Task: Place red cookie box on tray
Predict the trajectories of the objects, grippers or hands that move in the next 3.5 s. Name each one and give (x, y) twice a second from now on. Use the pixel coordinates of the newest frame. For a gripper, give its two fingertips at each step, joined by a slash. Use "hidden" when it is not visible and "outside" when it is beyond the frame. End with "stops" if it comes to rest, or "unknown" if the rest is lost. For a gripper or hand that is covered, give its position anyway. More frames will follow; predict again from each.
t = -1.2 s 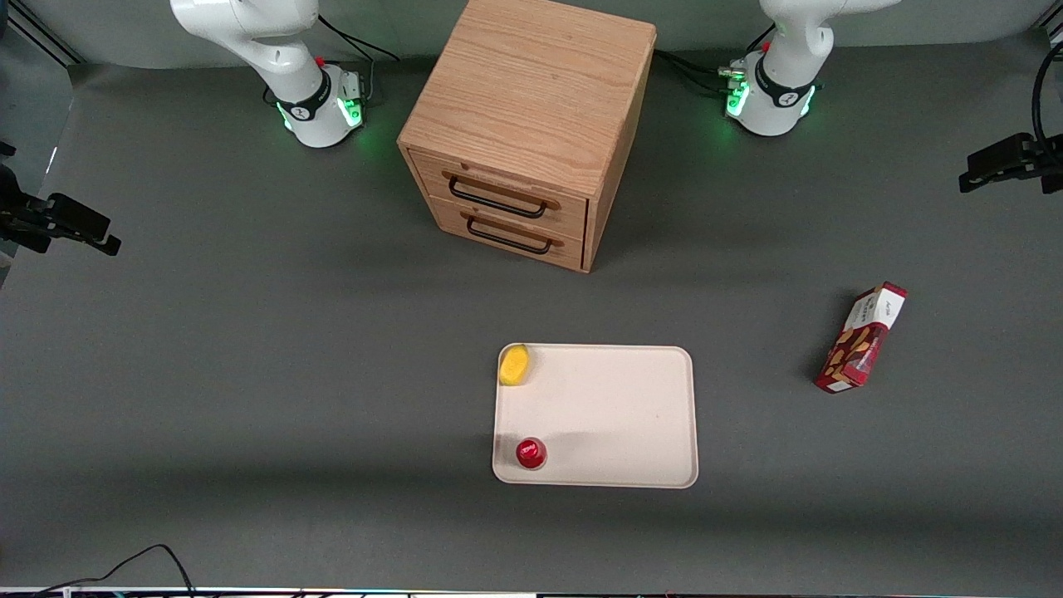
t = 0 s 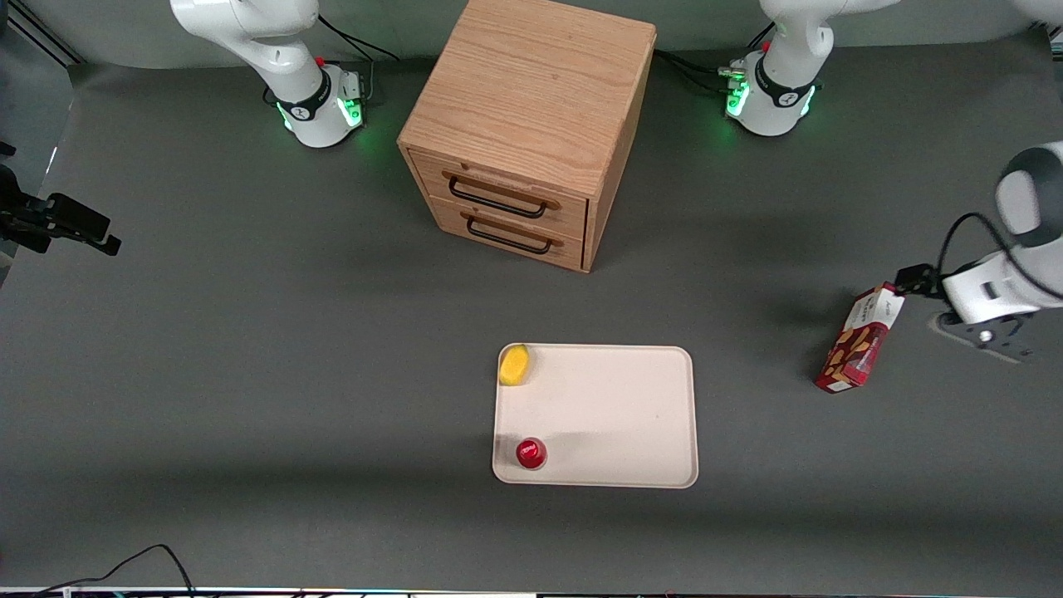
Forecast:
red cookie box: (862, 337) (890, 317) (917, 298) (936, 282) (799, 346) (690, 398) (680, 405) (681, 405)
right gripper: (895, 291)/(900, 272) (915, 284)/(920, 264) (935, 278)/(940, 256) (946, 276)/(951, 251) (800, 349)/(799, 327) (685, 407)/(680, 387) (698, 398)/(694, 379) (757, 355)/(757, 339)

